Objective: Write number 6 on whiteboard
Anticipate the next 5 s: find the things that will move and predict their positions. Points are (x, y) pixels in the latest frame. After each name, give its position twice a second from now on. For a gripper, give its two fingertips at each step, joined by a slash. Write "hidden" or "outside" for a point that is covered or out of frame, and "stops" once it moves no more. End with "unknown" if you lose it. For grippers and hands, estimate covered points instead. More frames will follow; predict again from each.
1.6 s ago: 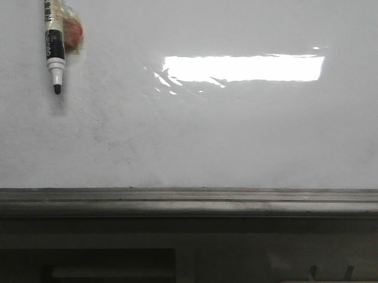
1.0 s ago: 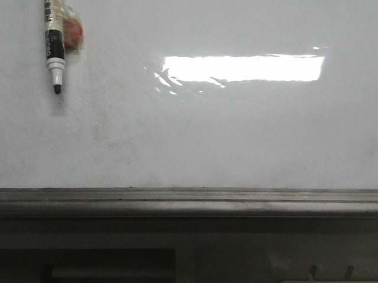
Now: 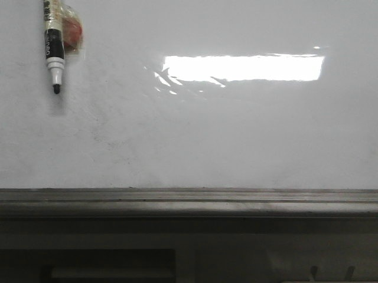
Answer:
whiteboard marker with taped red magnet: (57, 32) (57, 32) (57, 32) (58, 32) (61, 31) (68, 32) (101, 55) (107, 55) (107, 55) (110, 30) (231, 0)
left black gripper: outside outside (32, 16)/(0, 58) (64, 34)/(36, 66) (71, 62)/(61, 66) (62, 88)/(52, 84) (83, 126)/(69, 116) (88, 126)/(73, 116) (89, 123)/(74, 113) (83, 79)/(69, 83) outside
right black gripper: outside outside outside outside outside (349, 0)/(347, 9) (204, 0)/(220, 17) (115, 1)/(151, 36) (114, 18)/(138, 37) (123, 0)/(142, 13) outside

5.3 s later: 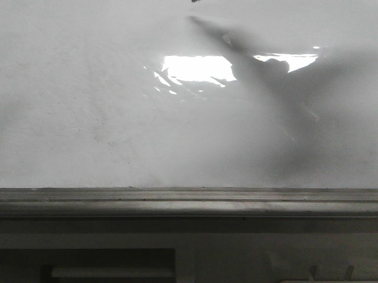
whiteboard marker with taped red magnet: (257, 0) (234, 67) (220, 16) (216, 12) (192, 6) (174, 3) (182, 7) (151, 6) (112, 3) (68, 6) (20, 36)
left black gripper: outside outside outside outside outside (167, 50)/(134, 39) (159, 51)/(139, 44) (132, 38)/(117, 34) (100, 23)/(87, 21) (63, 21)/(52, 21) (19, 57)/(6, 62)
right black gripper: outside (250, 52)/(266, 58) (233, 1)/(249, 9) outside outside outside outside outside outside outside (377, 0)/(375, 1)

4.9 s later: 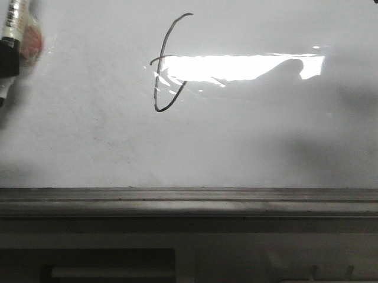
whiteboard marker with taped red magnet: (19, 32) (22, 49) (25, 63) stops
left black gripper: (18, 62)/(7, 65) (22, 34)/(3, 50) (26, 11)/(0, 38) outside outside outside outside outside outside outside outside

